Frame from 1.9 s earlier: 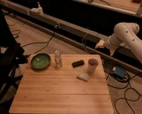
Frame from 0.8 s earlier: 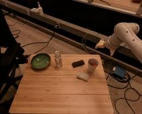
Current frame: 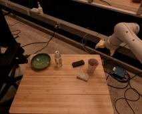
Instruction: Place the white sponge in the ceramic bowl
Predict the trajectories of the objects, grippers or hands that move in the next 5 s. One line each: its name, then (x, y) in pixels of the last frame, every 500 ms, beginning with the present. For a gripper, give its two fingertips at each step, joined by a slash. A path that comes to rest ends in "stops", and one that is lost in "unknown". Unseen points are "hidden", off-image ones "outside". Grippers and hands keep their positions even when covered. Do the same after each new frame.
white sponge: (83, 77) (83, 77) (83, 77) (83, 77) (83, 77) (83, 77) (83, 77) (83, 77) (83, 77) (82, 77) (77, 72)
robot's right gripper: (98, 49)/(112, 55) (98, 49)/(112, 55) (91, 53)/(105, 57) (84, 61)/(99, 65) (82, 66)/(97, 70) (81, 65)/(95, 70) (80, 69)/(94, 75) (80, 71)/(93, 76) (77, 72)/(90, 79) (79, 76)/(85, 79) (82, 73)/(83, 73)

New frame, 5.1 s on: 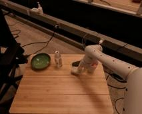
white sponge: (76, 71) (74, 66) (66, 70) (61, 80) (58, 79) (46, 75) (37, 72) (36, 70) (36, 64) (34, 57) (36, 55)
robot's right gripper: (82, 71)/(83, 71) (80, 67)/(81, 68) (73, 71)/(74, 71) (69, 78)/(70, 78) (66, 77)/(67, 77) (55, 72)/(56, 72) (45, 69)/(46, 68) (45, 67)/(46, 67) (44, 61)/(45, 61) (42, 55)/(43, 55) (43, 55)/(44, 55)

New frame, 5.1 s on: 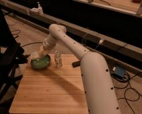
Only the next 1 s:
robot's right gripper: (44, 55)/(45, 55) (47, 55)/(48, 55) (43, 55)/(50, 57)

